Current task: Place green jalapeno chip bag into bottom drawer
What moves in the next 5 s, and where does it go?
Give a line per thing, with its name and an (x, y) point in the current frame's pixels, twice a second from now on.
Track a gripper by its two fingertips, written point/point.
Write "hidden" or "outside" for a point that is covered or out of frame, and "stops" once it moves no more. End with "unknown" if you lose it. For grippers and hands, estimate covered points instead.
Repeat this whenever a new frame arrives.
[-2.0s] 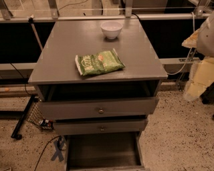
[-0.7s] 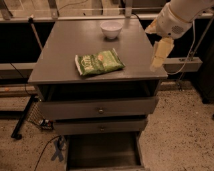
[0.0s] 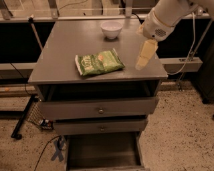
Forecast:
green jalapeno chip bag: (100, 63) (100, 63) (100, 63) (100, 63) (100, 63) (100, 62) (100, 61) (104, 61) (112, 63) (113, 65) (115, 72)
robot gripper: (138, 68)/(137, 32) (133, 68)/(136, 36) (125, 70)/(129, 41) (118, 72)/(123, 45) (115, 73)/(119, 48) (112, 71)/(115, 52) (111, 63)/(113, 58) (116, 58)/(117, 55) (123, 53)/(124, 51) (124, 54)/(124, 52) (125, 58)/(125, 56)

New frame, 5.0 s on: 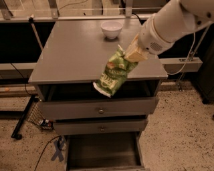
green jalapeno chip bag: (115, 72) (116, 90) (116, 101) (117, 108) (118, 119) (120, 132) (119, 143) (119, 144) (118, 146) (117, 149) (115, 153)
robot gripper: (125, 58)/(125, 56) (124, 75)/(124, 73) (124, 86)/(124, 83) (124, 94)/(125, 91) (126, 105)/(127, 103) (127, 120)/(127, 117) (126, 132)/(126, 129) (125, 135)/(126, 132) (125, 138)/(126, 135) (124, 141)/(125, 139) (122, 146)/(122, 144)

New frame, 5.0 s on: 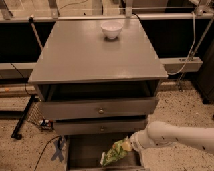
green jalapeno chip bag: (115, 153) (115, 153) (114, 153) (112, 152) (110, 151) (107, 150) (105, 148) (105, 150) (107, 155) stops
robot gripper: (122, 146)/(122, 144) (121, 147)/(122, 145) (121, 147)/(121, 145) (119, 147)/(119, 145) (116, 147)/(117, 145) (113, 145)/(114, 143) (111, 143)/(111, 141) (109, 144)/(111, 142) (108, 145)/(110, 141) (105, 148)/(111, 139) (109, 151)/(116, 140)

